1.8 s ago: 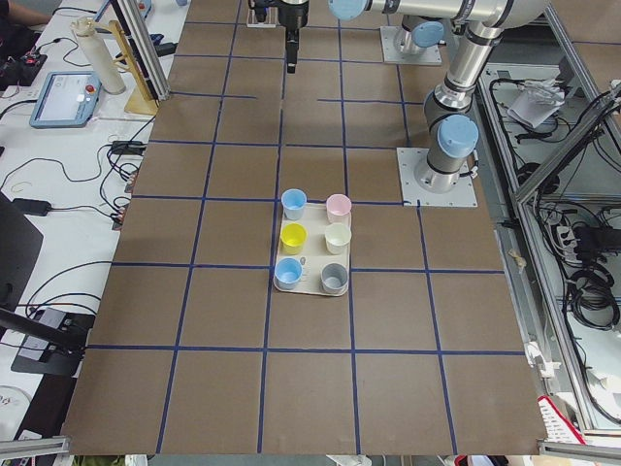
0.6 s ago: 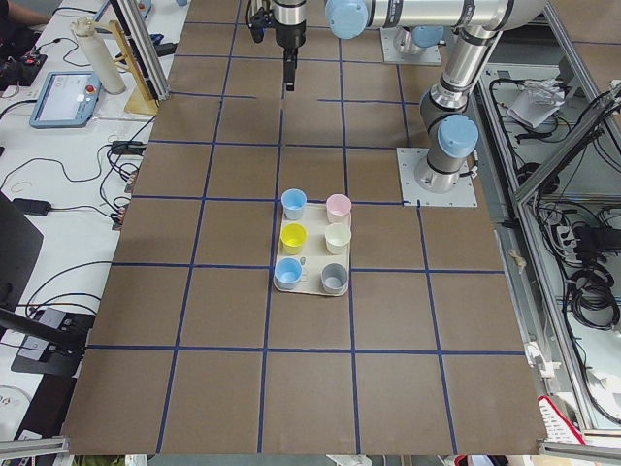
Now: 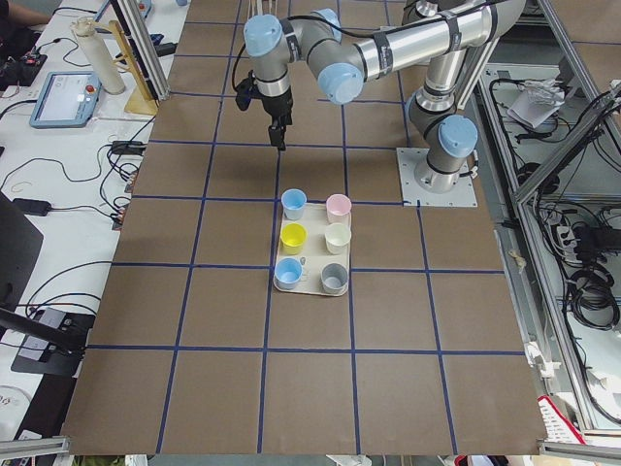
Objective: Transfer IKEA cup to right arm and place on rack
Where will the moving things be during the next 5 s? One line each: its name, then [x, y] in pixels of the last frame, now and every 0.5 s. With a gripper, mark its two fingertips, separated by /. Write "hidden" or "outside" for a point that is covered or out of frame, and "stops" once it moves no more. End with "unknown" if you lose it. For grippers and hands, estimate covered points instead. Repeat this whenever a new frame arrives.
yellow plastic cup: [293, 239] [293, 239] [293, 239] [293, 239] [293, 239] [293, 239] [293, 239] [290, 230] [286, 221] [282, 212] hidden
robot's left gripper: [283, 150]/[289, 126] [276, 205]/[288, 180] [273, 241]/[287, 216] [279, 251]/[293, 226] [279, 253]/[294, 229] [280, 253]/[294, 231] [281, 252]/[293, 234] [283, 249]/[291, 238] [285, 244]/[285, 244] [273, 212]/[274, 211] [258, 139]/[258, 139]

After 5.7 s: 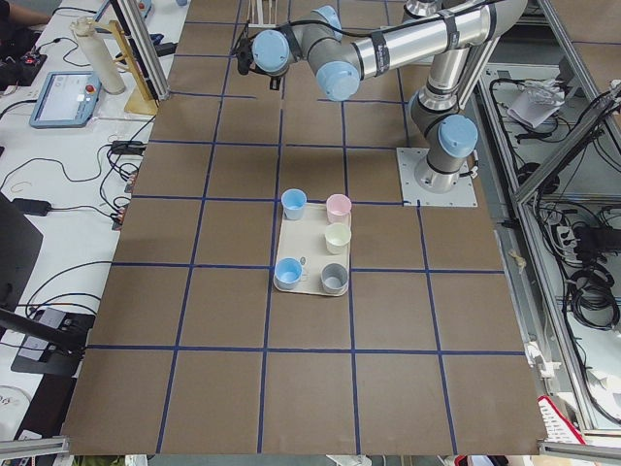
robot's left gripper: [279, 70]/[279, 69] [292, 29]/[292, 29] outside outside outside outside outside outside outside outside [291, 18]/outside

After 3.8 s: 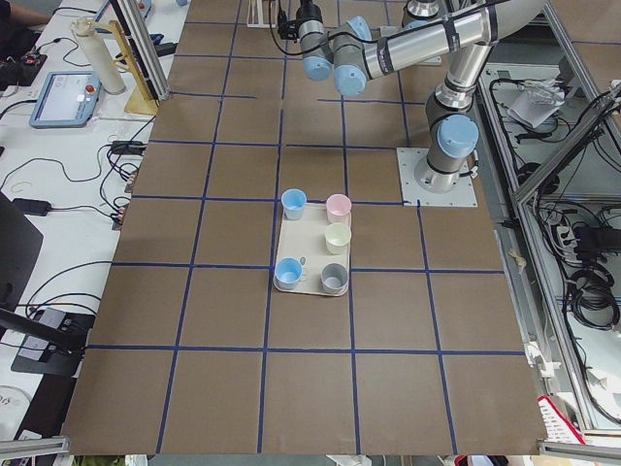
robot's left gripper: outside outside [296, 1]/outside [292, 32]/[286, 7] [297, 60]/[291, 34] [297, 97]/[294, 70] [299, 102]/[301, 79] [303, 86]/[304, 67] [302, 72]/[302, 53] stops
robot's right gripper: outside outside outside outside outside [283, 1]/outside outside outside outside outside outside

